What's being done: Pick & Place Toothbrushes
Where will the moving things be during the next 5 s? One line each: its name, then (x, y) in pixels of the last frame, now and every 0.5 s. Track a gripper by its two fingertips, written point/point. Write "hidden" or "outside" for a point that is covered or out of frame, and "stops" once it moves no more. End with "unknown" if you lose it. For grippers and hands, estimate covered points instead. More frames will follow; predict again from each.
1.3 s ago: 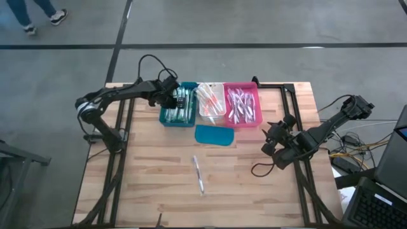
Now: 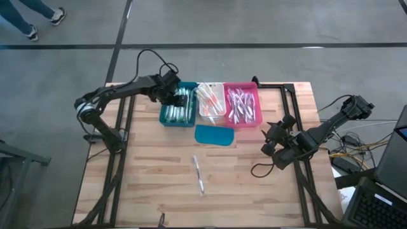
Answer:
robot's left gripper: (174, 104)/(180, 105) (181, 108)/(186, 108) (191, 108)/(196, 110) (202, 119)/(205, 124) (200, 138)/(202, 143) (195, 156)/(193, 164) (195, 164)/(188, 169) (200, 164)/(194, 168) (202, 166)/(195, 169) (201, 164)/(194, 166) (199, 168)/(197, 168)

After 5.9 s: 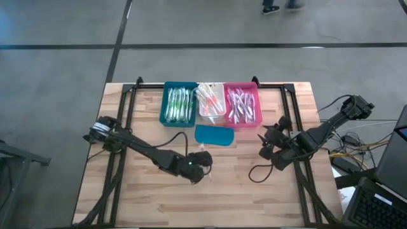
wrapped purple toothbrush: (206, 162) (219, 151) (223, 139) (229, 136) (235, 130) (237, 128) (238, 126) (240, 122) (243, 104) (244, 95) (244, 101)
robot's left gripper: (205, 155)/(205, 155) (218, 144)/(218, 144) (222, 134)/(222, 134) (229, 131)/(229, 131) (234, 127)/(234, 127) (235, 123)/(235, 123) (234, 126)/(234, 126) (233, 124)/(233, 127) (220, 111)/(224, 120) (220, 132)/(221, 143) (218, 136)/(218, 146)
robot's right gripper: (258, 133)/(263, 126) (250, 140)/(254, 133) (243, 151)/(245, 142) (240, 152)/(242, 142) (238, 145)/(240, 137) (237, 138)/(239, 132) (238, 136)/(238, 135) (242, 127)/(242, 126) (243, 109)/(244, 109) (247, 102)/(248, 101) (245, 107)/(245, 107)

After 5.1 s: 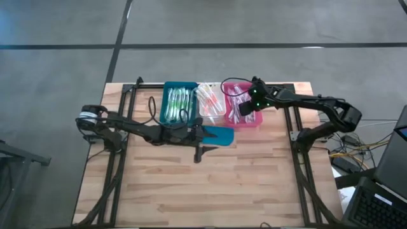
robot's left gripper: (218, 136)/(218, 147) (217, 136)/(217, 147) (211, 133)/(211, 144) (205, 134)/(205, 137) (191, 143)/(191, 143) (176, 143)/(176, 143) (168, 142)/(168, 142) stops
robot's right gripper: (244, 108)/(245, 108) (243, 107)/(246, 106) (242, 103)/(246, 100) (235, 110)/(235, 109) (237, 136)/(237, 136) (243, 132)/(243, 132) (256, 133)/(256, 133) (258, 138)/(258, 138) stops

